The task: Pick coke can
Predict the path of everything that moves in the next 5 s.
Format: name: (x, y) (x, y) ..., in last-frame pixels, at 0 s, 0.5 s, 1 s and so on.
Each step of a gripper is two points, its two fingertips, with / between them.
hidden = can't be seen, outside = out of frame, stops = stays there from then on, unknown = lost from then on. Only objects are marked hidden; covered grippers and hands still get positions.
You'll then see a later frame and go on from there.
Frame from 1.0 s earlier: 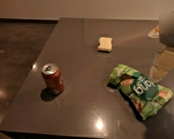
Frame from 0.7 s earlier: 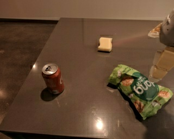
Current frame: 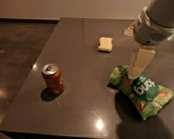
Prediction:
red coke can: (53, 79) (53, 79) (53, 79) (53, 79) (53, 79) (53, 79) (53, 79) (53, 79) (53, 79) (50, 80) (48, 76)
robot gripper: (132, 78)/(126, 34) (114, 84)/(108, 41) (95, 90)/(91, 48) (83, 91)/(83, 50) (72, 93)/(76, 51) (62, 95)/(69, 54) (55, 96)/(65, 58) (50, 98)/(60, 61) (44, 95)/(53, 67) (42, 88)/(48, 69) (41, 82)/(46, 65)

